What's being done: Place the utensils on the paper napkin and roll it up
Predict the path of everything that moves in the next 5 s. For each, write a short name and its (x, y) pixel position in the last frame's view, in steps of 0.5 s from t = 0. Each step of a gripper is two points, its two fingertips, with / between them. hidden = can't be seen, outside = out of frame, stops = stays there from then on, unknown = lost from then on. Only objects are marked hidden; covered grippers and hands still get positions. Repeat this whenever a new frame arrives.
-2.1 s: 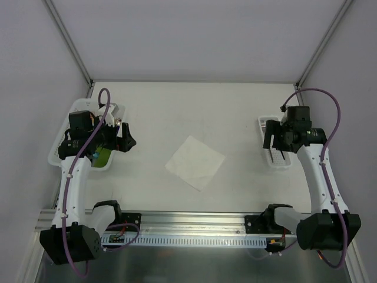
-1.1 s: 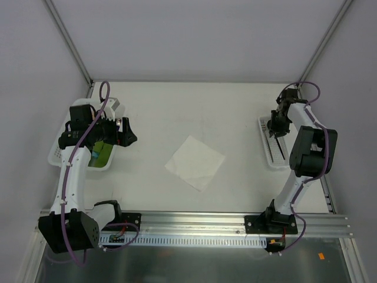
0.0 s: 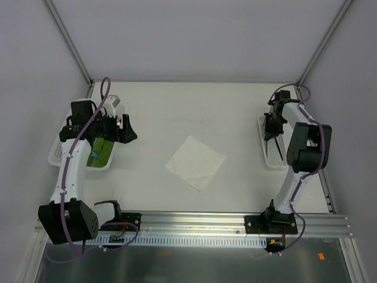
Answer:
silver fork: (266, 137) (250, 121) (194, 150) stops
robot's left gripper: (120, 132)/(137, 136) (117, 131)/(135, 134) (112, 132)/(131, 134) (108, 133)/(129, 134) (108, 133)/(128, 134) stops
robot's right gripper: (267, 139)/(267, 139) (250, 120)/(250, 120) (193, 151)/(193, 151) (193, 151)/(193, 151) (194, 152)/(194, 152) (194, 149)/(194, 149) (194, 149)/(194, 149) (194, 153)/(194, 153) stops

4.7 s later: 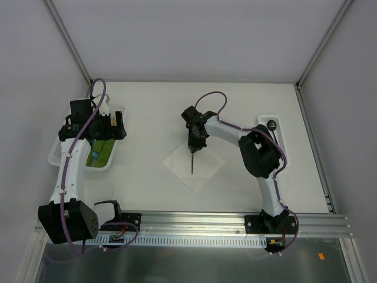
black spoon: (275, 139) (275, 139) (275, 139) (275, 139) (275, 139) (274, 139) (273, 139) (268, 134) (224, 134) (200, 147) (199, 146)
robot's left gripper: (105, 134)/(126, 134) (105, 134)/(126, 134) (108, 133)/(129, 133) (113, 131)/(132, 133) (111, 131)/(131, 133) (109, 131)/(129, 133) (109, 131)/(129, 133) (109, 131)/(129, 133) (106, 131)/(126, 130) (102, 132)/(123, 129) (100, 132)/(122, 130)
robot's right gripper: (194, 151)/(194, 151) (191, 151)/(195, 152) (216, 117)/(230, 119) (272, 126)/(277, 127) (273, 135)/(278, 136) (272, 137)/(277, 138) (273, 137)/(273, 137) (273, 134)/(273, 134) (225, 131)/(225, 131) (200, 145)/(200, 145) (198, 143)/(198, 143)

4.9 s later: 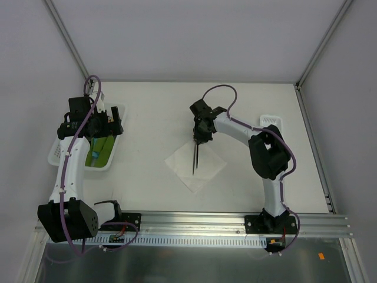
robot's left gripper: (101, 132)/(122, 129) (100, 132)/(122, 130) (100, 133)/(122, 130) (100, 133)/(122, 130) (108, 132)/(128, 133) (140, 139)/(149, 149) (176, 178)/(177, 186) (190, 190)/(189, 199) (192, 185)/(192, 194) (196, 188)/(195, 197) (195, 187)/(195, 191)
robot's right gripper: (198, 143)/(198, 143) (198, 145)/(198, 145) (199, 146)/(199, 146) (198, 148)/(199, 148) (196, 147)/(201, 148) (197, 134)/(202, 135) (226, 153)/(230, 155) (234, 158)/(239, 160) (233, 160)/(238, 162) stops

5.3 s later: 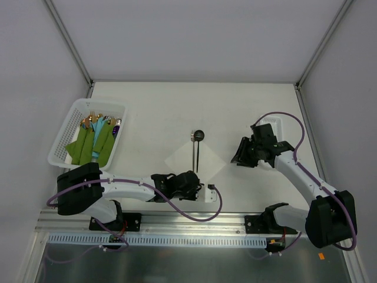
robot's left gripper: (195, 188)/(195, 189) (201, 188)/(201, 188) (198, 167)/(198, 168) (200, 167)/(200, 168) (199, 166)/(200, 169) (183, 143)/(189, 152) (157, 157)/(164, 159) (183, 167)/(185, 169) (189, 173)/(192, 174) (188, 178)/(190, 179) (188, 179)/(189, 180)
robot's right gripper: (232, 161)/(237, 163) (233, 161)/(238, 164) (231, 165)/(235, 167) (217, 172)/(218, 172) (205, 177)/(206, 177) (203, 177)/(203, 177) (203, 177)/(203, 177) (204, 176)/(204, 176) (203, 175)/(203, 175) (203, 175)/(203, 175) (202, 173)/(202, 173)

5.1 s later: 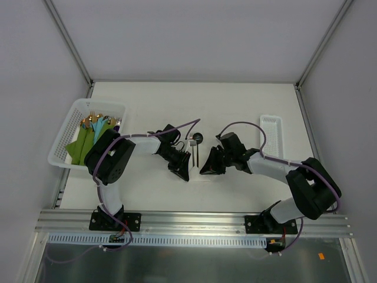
white paper napkin: (193, 163) (193, 163) (193, 162) (193, 161) (193, 161) (195, 161) (198, 161) stops
robot's left gripper: (188, 179)/(189, 180) (188, 179)/(190, 179) (167, 149)/(174, 152) (161, 161)/(168, 163) (168, 164)/(173, 164) (175, 165)/(176, 165) (187, 165)/(188, 165) (193, 166)/(194, 166) (199, 166)/(200, 166) stops

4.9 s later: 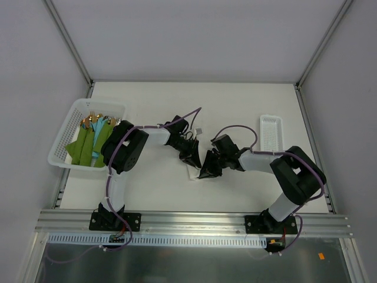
robot's left gripper: (200, 167)/(201, 167) (199, 167)/(207, 165) (199, 167)/(208, 164) (198, 165)/(208, 161) (198, 163)/(208, 160) (198, 164)/(208, 161) (198, 164)/(208, 161) (198, 164)/(208, 161) (198, 164)/(208, 161) (199, 162)/(209, 160) (202, 159)/(211, 158)
robot's right gripper: (198, 176)/(199, 177) (204, 170)/(205, 170) (198, 170)/(198, 170) (195, 175)/(195, 175) (195, 173)/(195, 173) (197, 168)/(197, 168) (198, 163)/(198, 164) (197, 158)/(197, 159) (195, 168)/(196, 169) stops

